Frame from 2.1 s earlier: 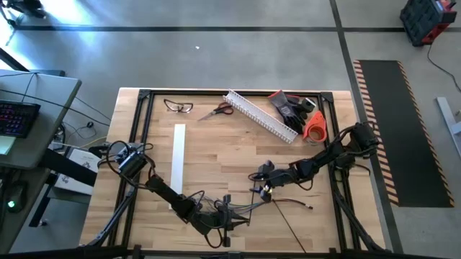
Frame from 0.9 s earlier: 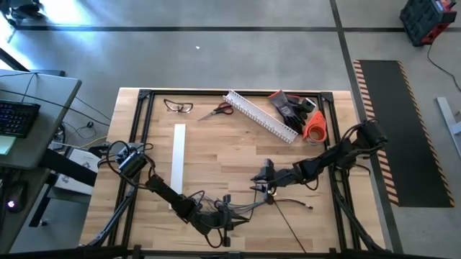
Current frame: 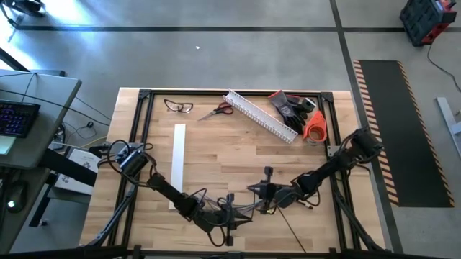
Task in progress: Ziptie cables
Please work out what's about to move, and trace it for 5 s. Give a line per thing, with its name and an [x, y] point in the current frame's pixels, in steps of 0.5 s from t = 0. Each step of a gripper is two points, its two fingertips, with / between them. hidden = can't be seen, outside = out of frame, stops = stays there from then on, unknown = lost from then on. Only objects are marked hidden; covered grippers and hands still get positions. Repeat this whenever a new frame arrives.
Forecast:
robot's right gripper: [246, 188]/[246, 188] [252, 190]/[253, 184] [254, 190]/[256, 184] [260, 187]/[261, 184] [244, 190]/[245, 184] [246, 203]/[247, 197] [250, 197]/[251, 194] [233, 183]/[233, 183] [234, 163]/[235, 161] [269, 182]/[274, 172] [261, 183]/[266, 178]

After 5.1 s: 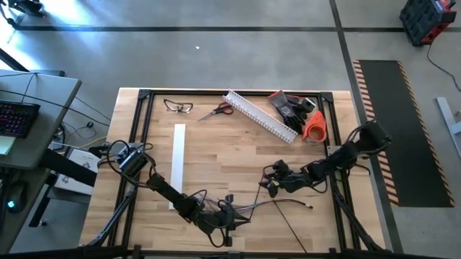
robot's right gripper: [259, 183]/[264, 178] [253, 184]/[258, 177] [259, 173]/[265, 166] [254, 182]/[259, 175] [254, 192]/[257, 184] [260, 194]/[261, 190] [256, 190]/[256, 190] [253, 197]/[253, 197] stops

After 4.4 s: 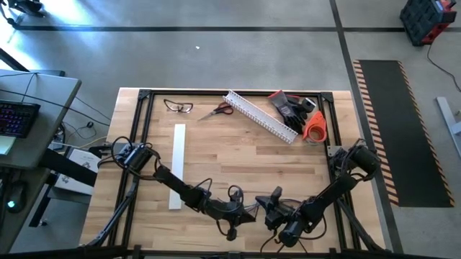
robot's left gripper: [256, 221]/[256, 221] [256, 220]/[256, 220] [256, 220]/[256, 220] [256, 220]/[256, 220] [256, 220]/[256, 220] [257, 219]/[257, 219] [255, 219]/[255, 219] [255, 218]/[255, 218] [258, 215]/[258, 215] stops
robot's right gripper: [256, 198]/[256, 198] [255, 198]/[255, 198] [254, 198]/[254, 198] [254, 200]/[254, 200] [254, 203]/[254, 203] [251, 210]/[251, 210] [249, 215]/[249, 215] [259, 225]/[258, 217] [263, 233]/[264, 219] [255, 220]/[259, 209] [257, 213]/[259, 208]

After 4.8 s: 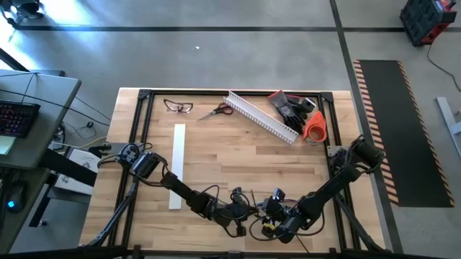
robot's left gripper: [259, 211]/[259, 211] [258, 214]/[258, 216] [252, 217]/[252, 226] [258, 213]/[256, 220] [257, 214]/[257, 217] [255, 212]/[254, 215] [254, 211]/[253, 215] [255, 211]/[253, 214] stops
robot's right gripper: [255, 216]/[258, 206] [259, 213]/[259, 213] [257, 211]/[257, 211] [255, 214]/[255, 214] [255, 215]/[255, 215] [255, 215]/[255, 215] [255, 215]/[255, 215] [255, 215]/[255, 215] [255, 215]/[255, 215] [255, 215]/[255, 215] [259, 221]/[259, 212]

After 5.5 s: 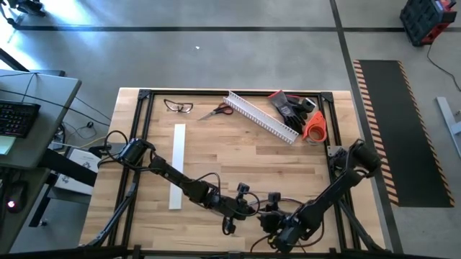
robot's right gripper: [258, 217]/[258, 211] [256, 214]/[256, 210] [256, 214]/[256, 213] [254, 213]/[254, 210] [256, 213]/[256, 213] [266, 220]/[266, 220] [252, 217]/[253, 209] [251, 212]/[252, 210] [258, 214]/[258, 214] [257, 226]/[257, 223] [251, 216]/[252, 209]

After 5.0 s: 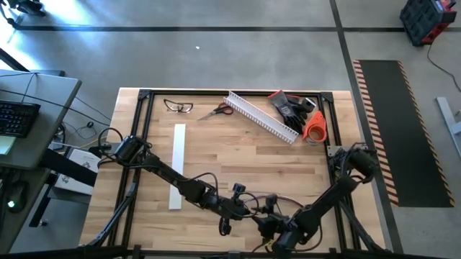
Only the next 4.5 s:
robot's right gripper: [251, 216]/[252, 209] [251, 215]/[251, 213] [252, 217]/[252, 214] [251, 215]/[252, 211] [251, 214]/[251, 214] [259, 216]/[259, 216] [258, 224]/[259, 218] [249, 217]/[251, 211] [251, 214]/[251, 214] [258, 220]/[258, 220]

